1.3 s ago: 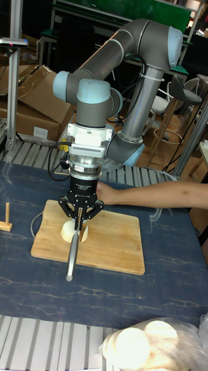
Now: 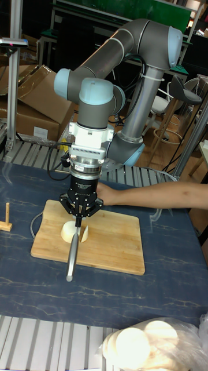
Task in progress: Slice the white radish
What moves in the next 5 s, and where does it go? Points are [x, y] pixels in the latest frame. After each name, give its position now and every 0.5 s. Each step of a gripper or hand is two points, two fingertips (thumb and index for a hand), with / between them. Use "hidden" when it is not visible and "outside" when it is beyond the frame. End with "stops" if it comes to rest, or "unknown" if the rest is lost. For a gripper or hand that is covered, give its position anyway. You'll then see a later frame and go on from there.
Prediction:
large white radish chunk: [71, 232] [71, 232] [71, 232] [71, 232] [71, 232] [71, 232] [71, 232] [69, 233] [68, 234] stops
black two-finger gripper: [77, 227]/[80, 227] [77, 228]/[80, 228] [77, 229]/[80, 229] [77, 230]/[80, 230] [77, 230]/[80, 230] [77, 231]/[80, 231] [77, 231]/[80, 231] [77, 232]/[80, 232] [77, 232]/[79, 233] [76, 233]/[79, 233] [76, 230]/[79, 231]
human hand: [85, 201]/[81, 195] [85, 203]/[82, 197] [86, 204]/[82, 198] [86, 206]/[82, 200] [86, 207]/[82, 201] [86, 208]/[83, 202] [87, 208]/[83, 202] [87, 209]/[83, 203] [86, 209]/[83, 203] [86, 210]/[83, 204] [86, 208]/[83, 202]

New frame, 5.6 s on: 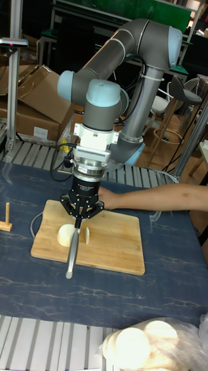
steel knife: [75, 240] [74, 238] [73, 236] [73, 234] [73, 232] [72, 231] [70, 230] [70, 232] [70, 234] [69, 235] [69, 236]
rectangular white radish slice: [78, 232] [77, 230] [76, 229] [76, 226] [76, 224] [75, 223] [75, 223] [74, 224] [74, 226] [74, 227] [73, 228]
black two-finger gripper: [76, 228]/[79, 228] [75, 226]/[78, 226] [74, 224]/[77, 224] [74, 221]/[77, 221] [74, 219]/[77, 219] [74, 218]/[77, 219] [74, 218]/[76, 218] [73, 219]/[76, 220] [72, 221]/[75, 221] [72, 222]/[75, 223] [72, 223]/[75, 224]
human hand: [86, 206]/[83, 200] [86, 204]/[82, 198] [91, 202]/[86, 194] [120, 193]/[109, 176] [148, 198]/[136, 180] [175, 224]/[169, 219] [202, 250]/[201, 258] [206, 258]/[207, 269] [206, 260]/[207, 272] stops

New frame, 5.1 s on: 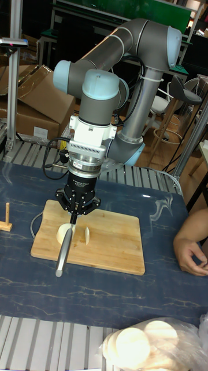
steel knife: [69, 236] [68, 237] [68, 237] [68, 236] [68, 236] [68, 235] [67, 234] [65, 235] stops
rectangular white radish slice: [73, 229] [73, 229] [73, 229] [72, 229] [72, 229] [78, 239] [80, 243] stops
human hand: [206, 260]/[207, 273] [207, 261]/[207, 273] [178, 250]/[177, 258] [131, 231]/[127, 232] [93, 217]/[86, 211] [140, 235]/[132, 231] [168, 250]/[160, 249] [182, 263]/[177, 266] [188, 268]/[183, 272] stops

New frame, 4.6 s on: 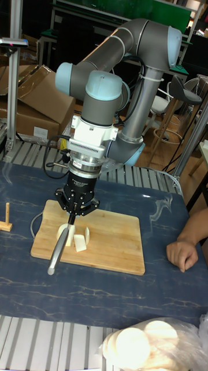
steel knife: [64, 236] [65, 235] [66, 234] [67, 233] [68, 233] [68, 233] [68, 233] [68, 233] [68, 234] [68, 234] [68, 236]

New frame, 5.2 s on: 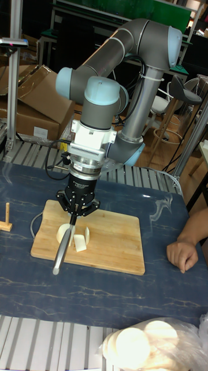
steel knife: [68, 236] [67, 237] [67, 238] [67, 239] [67, 240] [67, 241] [67, 242] [71, 245] [74, 246] [75, 245] [75, 243]
large white radish chunk: [66, 235] [66, 235] [66, 235] [66, 235] [66, 235] [66, 235] [66, 235] [69, 239] [70, 241] [71, 240] [71, 239]
rectangular white radish slice: [80, 243] [80, 243] [80, 243] [80, 243] [80, 243] [80, 243] [81, 243] [84, 245] [85, 246] stops
thin white radish slice: [72, 235] [72, 235] [72, 235] [72, 235] [72, 235] [72, 235] [73, 236] [76, 240] [79, 242] [81, 241] [82, 241]
black two-finger gripper: [71, 224]/[74, 225] [71, 225]/[74, 226] [71, 227]/[73, 227] [71, 228]/[73, 228] [70, 228]/[73, 229] [70, 229]/[73, 230] [71, 231]/[73, 231] [74, 235]/[77, 235] [76, 236]/[79, 237] [78, 234]/[81, 235] [79, 231]/[82, 232]

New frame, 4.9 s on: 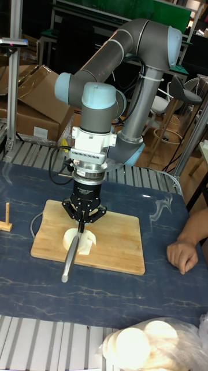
steel knife: [75, 244] [75, 239] [74, 235] [73, 236] [71, 237] [70, 237] [70, 238] stops
thin white radish slice: [82, 241] [80, 241] [78, 241] stops
black two-finger gripper: [79, 232]/[82, 233] [79, 227]/[82, 228] [79, 222]/[82, 223] [77, 223]/[80, 223] [75, 224]/[78, 224] [74, 224]/[77, 225] [74, 225]/[77, 225] [74, 225]/[77, 226] stops

